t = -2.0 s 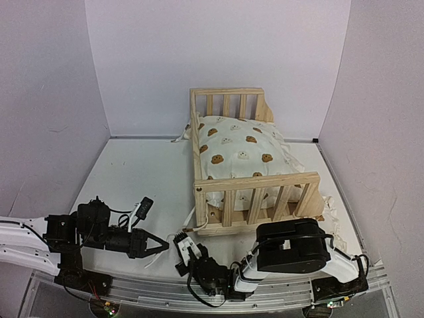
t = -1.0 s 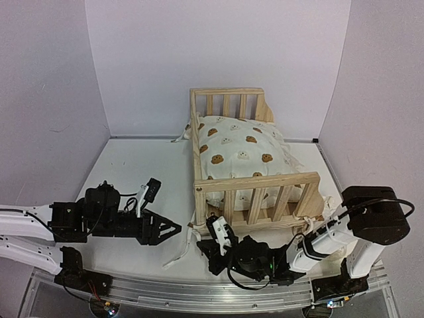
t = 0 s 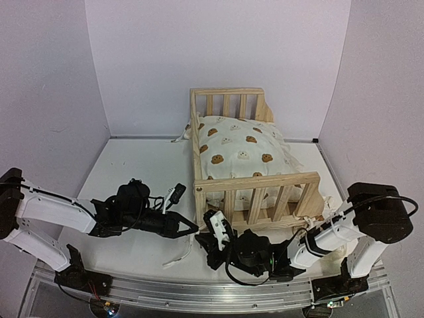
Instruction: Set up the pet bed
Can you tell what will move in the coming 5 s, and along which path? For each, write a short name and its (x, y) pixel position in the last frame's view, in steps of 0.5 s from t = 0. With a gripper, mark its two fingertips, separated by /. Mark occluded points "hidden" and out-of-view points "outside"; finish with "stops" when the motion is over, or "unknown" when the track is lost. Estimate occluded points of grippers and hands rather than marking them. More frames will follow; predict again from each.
robot's left gripper: (196, 228)/(197, 229) (190, 219)/(195, 222) (195, 225)/(199, 229) (197, 229)/(200, 233) (195, 236)/(195, 237) (194, 232)/(194, 232) (192, 237)/(192, 237) (185, 226)/(189, 231) (187, 213)/(191, 215) (192, 220)/(195, 221) (194, 225)/(199, 226)
robot's right gripper: (197, 236)/(197, 235) (198, 236)/(199, 236) (199, 235)/(199, 235) (202, 237)/(202, 237) (203, 237)/(204, 237) (197, 232)/(197, 232) (195, 225)/(195, 225) stops

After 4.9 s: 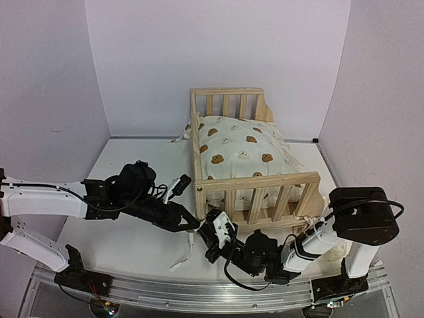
robot's left gripper: (194, 225)/(199, 226) (189, 215)/(193, 216) (194, 223)/(198, 224) (193, 222)/(198, 222) (197, 223)/(198, 223) (190, 219)/(190, 219) (187, 219)/(187, 219) (185, 211)/(185, 211) (182, 204)/(182, 204) (180, 203)/(180, 203) (183, 207)/(183, 207)
robot's right gripper: (196, 223)/(196, 223) (196, 224)/(196, 224) (196, 224)/(196, 224) (195, 224)/(196, 224) (195, 226)/(196, 225) (198, 232)/(207, 224) (197, 248)/(205, 237) (190, 243)/(200, 226) (186, 244)/(200, 233) (188, 232)/(194, 229) (211, 245)/(211, 245)

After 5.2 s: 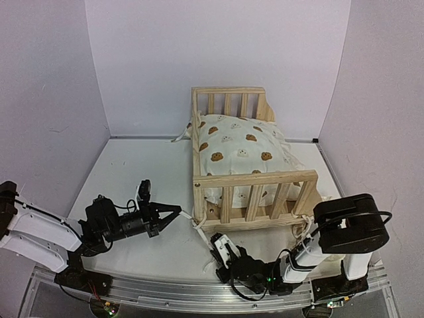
wooden pet bed frame: (248, 167) (248, 167) (247, 166) (248, 165) (252, 161) (254, 160) (254, 160) (254, 160) (250, 163) (238, 171) (238, 171)
robot's left gripper: (180, 208)/(180, 208) (163, 193)/(163, 193) (179, 188)/(179, 188) (187, 187)/(187, 187) (189, 185)/(189, 185) (165, 192)/(165, 184) (152, 185)/(158, 173) (159, 162)/(167, 156) (156, 152)/(166, 149) (146, 143)/(161, 141) (145, 142)/(160, 139)
robot's right gripper: (212, 251)/(213, 251) (214, 255)/(214, 254) (219, 265)/(219, 264) (224, 263)/(224, 262) (228, 259)/(228, 259) (232, 278)/(240, 266) (227, 220)/(256, 190) (290, 117)/(317, 118) (288, 162)/(305, 169) (230, 182)/(249, 184) (311, 142)/(334, 150)

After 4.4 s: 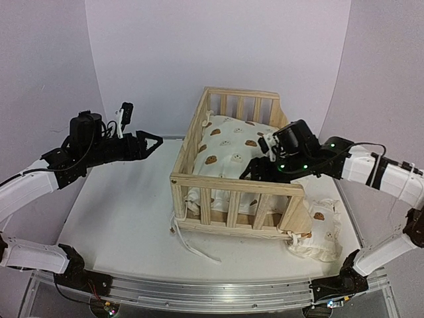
small ruffled bear-print pillow: (315, 229) (315, 229) (315, 229) (300, 174) (280, 104) (264, 55) (248, 69) (222, 83) (216, 105) (219, 127) (236, 114)
robot's left gripper: (147, 142)/(162, 140) (145, 141)/(160, 139) (144, 141)/(160, 139) (142, 141)/(156, 140) (150, 111)/(159, 108) (217, 108)/(204, 93) (229, 92)/(203, 77) (191, 91)/(190, 91) (185, 109)/(185, 109) (192, 124)/(192, 125) (171, 116)/(184, 117)
robot's right gripper: (241, 179)/(259, 184) (280, 137)/(302, 142) (315, 211)/(338, 219) (319, 222)/(323, 223) (316, 114)/(316, 114) (262, 54)/(261, 54) (246, 69)/(246, 69) (238, 119)/(242, 121) (267, 112)/(273, 120) (245, 113)/(247, 126) (259, 107)/(259, 108)

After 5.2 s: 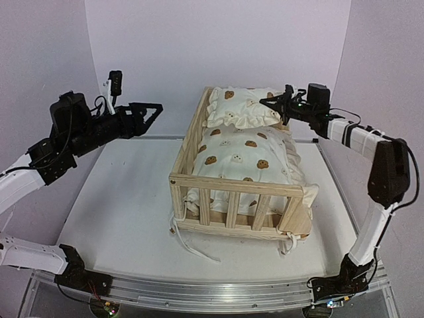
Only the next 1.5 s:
small ruffled bear-print pillow: (244, 107) (239, 120) stops
robot's left gripper: (147, 110)/(162, 108) (146, 118)/(160, 116) (147, 122)/(162, 120) (89, 121)/(114, 115)
robot's right gripper: (260, 102)/(260, 103) (256, 118)/(256, 119) (259, 116)/(263, 131) (314, 115)/(333, 126)

